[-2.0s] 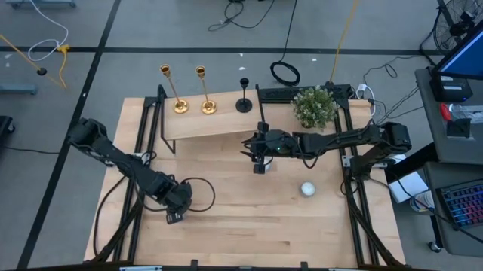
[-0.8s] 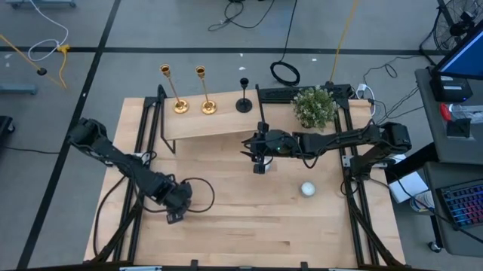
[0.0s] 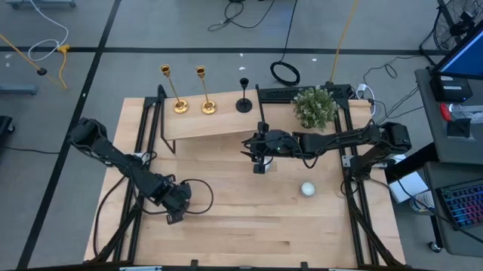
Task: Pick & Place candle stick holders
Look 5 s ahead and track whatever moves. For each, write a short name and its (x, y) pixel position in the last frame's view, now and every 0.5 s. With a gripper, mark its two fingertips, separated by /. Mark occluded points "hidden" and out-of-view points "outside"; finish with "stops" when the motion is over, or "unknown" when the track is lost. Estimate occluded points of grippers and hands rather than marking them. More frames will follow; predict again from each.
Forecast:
white tealight candle in silver cup: hidden hidden (190, 187) (190, 158) hidden hidden hidden hidden hidden (179, 124) (179, 124)
robot's left gripper: (177, 199)/(178, 205) (177, 203)/(177, 205) (189, 186)/(190, 187) (181, 136)/(181, 136) (172, 121)/(173, 121) (172, 119)/(172, 119) (171, 119)/(172, 120) (170, 117)/(175, 121) (168, 118)/(173, 122) (177, 125)/(182, 130) (192, 156)/(196, 161)
robot's right gripper: (240, 151)/(241, 142) (240, 151)/(241, 142) (238, 149)/(239, 141) (238, 149)/(239, 141) (238, 149)/(239, 141) (238, 149)/(239, 141) (238, 149)/(239, 141) (238, 149)/(239, 141) (239, 150)/(240, 141) (250, 165)/(251, 157) (266, 159)/(268, 152)

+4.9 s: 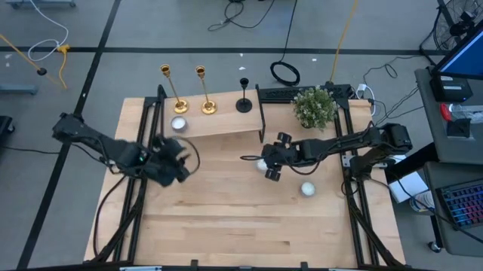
white tealight candle in silver cup: (263, 164) (263, 164) (265, 165) (262, 164) (254, 160) (242, 150) (231, 139) (222, 129) (216, 122) stops
robot's left gripper: (186, 147)/(190, 153) (205, 172)/(206, 179) stops
robot's right gripper: (264, 159)/(267, 152) (261, 160)/(264, 154) (265, 160)/(267, 155) (264, 157)/(264, 157) (253, 153)/(253, 153) (239, 142)/(239, 142) (228, 127)/(229, 127) (216, 115)/(216, 114) (216, 113)/(216, 113) (215, 113)/(215, 113) (215, 117)/(215, 117)

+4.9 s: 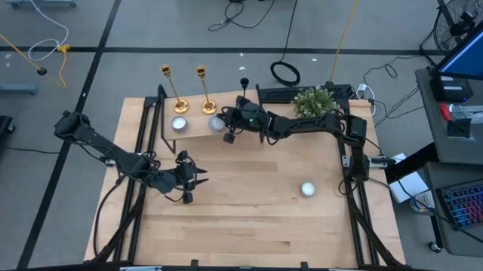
white tealight candle in silver cup: (307, 189) (307, 189) (307, 189) (307, 189) (307, 189) (307, 189) (307, 189) (307, 190) (293, 185) (271, 172) (253, 142)
robot's right gripper: (216, 115)/(216, 114) (214, 118)/(215, 115) (212, 119)/(214, 113) (225, 140)/(225, 133) (258, 166)/(257, 155) (290, 183)/(290, 174) (309, 187)/(311, 180) (307, 185)/(308, 183) (291, 183)/(291, 183) (270, 166)/(270, 166) (253, 134)/(253, 134)

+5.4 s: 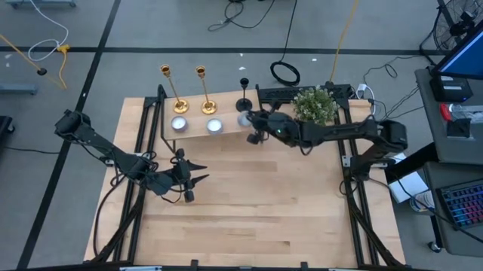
robot's left gripper: (207, 168)/(209, 175) (208, 169)/(209, 176) (208, 169)/(209, 176) (208, 169)/(209, 176) (208, 169)/(209, 176) (208, 161)/(211, 168) (213, 146)/(216, 152) (216, 135)/(216, 136) (219, 134)/(219, 134) (217, 129)/(217, 129) (214, 134)/(214, 134)
robot's right gripper: (247, 112)/(248, 112) (247, 109)/(247, 109) (246, 111)/(248, 108) (245, 111)/(248, 106) (242, 112)/(246, 106) (236, 119)/(239, 113) (248, 143)/(248, 143) (257, 145)/(257, 145) stops

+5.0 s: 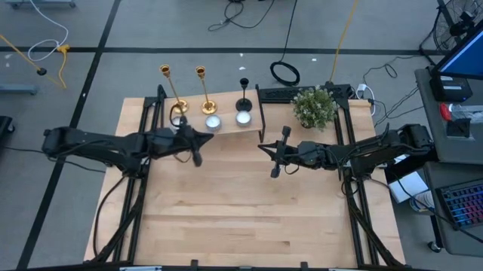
robot's left gripper: (214, 134)/(214, 134) (211, 144)/(211, 144) (211, 147)/(211, 147) (197, 144)/(197, 145) (185, 142)/(185, 143) (182, 144)/(182, 144) (181, 153)/(181, 153) (183, 161)/(183, 162) (187, 166)/(187, 167) stops
robot's right gripper: (258, 145)/(258, 144) (257, 144)/(257, 144) (257, 144)/(257, 143) (266, 143)/(266, 143) (286, 150)/(286, 150) (296, 155)/(296, 155) stops

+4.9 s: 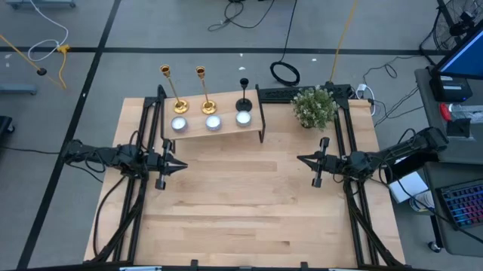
robot's right gripper: (299, 156)/(299, 156) (299, 156)/(299, 156) (299, 156)/(299, 156) (301, 151)/(301, 151) (309, 139)/(309, 139) (320, 129)/(320, 129) (314, 128)/(314, 128) stops

